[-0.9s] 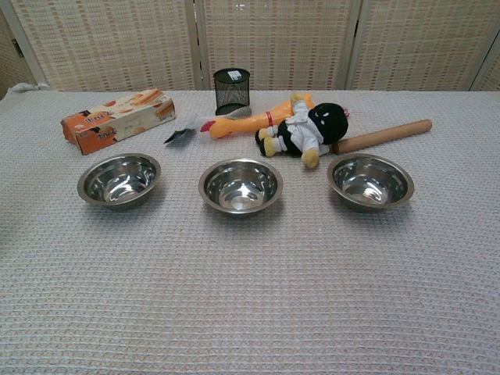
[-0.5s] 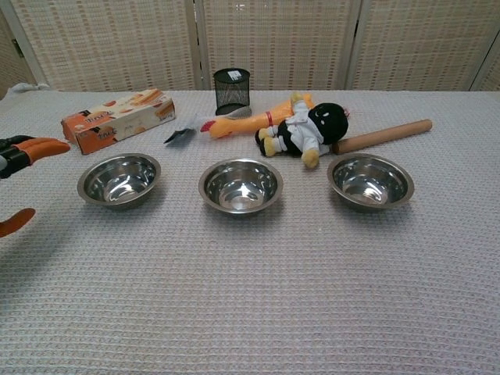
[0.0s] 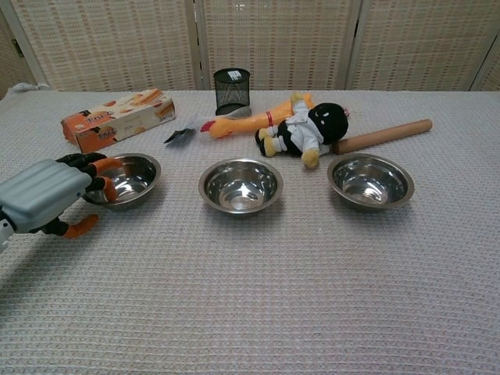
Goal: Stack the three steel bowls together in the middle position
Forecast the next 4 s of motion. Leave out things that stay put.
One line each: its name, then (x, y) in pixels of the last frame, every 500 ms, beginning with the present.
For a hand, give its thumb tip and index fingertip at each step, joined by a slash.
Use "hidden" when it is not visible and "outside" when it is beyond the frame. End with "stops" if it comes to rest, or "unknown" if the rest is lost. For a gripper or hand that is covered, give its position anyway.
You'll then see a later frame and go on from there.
steel bowl: (120, 180) (164, 138) (225, 173) (243, 185) stops
steel bowl: (370, 182) (370, 182) (370, 182) (370, 182) (370, 182) (348, 171) (309, 132) (242, 180) (246, 184)
left robot hand: (96, 218)/(112, 198) (145, 167)/(148, 157) (198, 197)/(204, 187) (189, 208)/(227, 152) outside outside outside outside outside
right robot hand: outside outside outside outside (405, 221)/(384, 185) (366, 206)/(362, 192) (317, 172)/(319, 160) (267, 196)/(239, 148) (470, 188)/(445, 86)

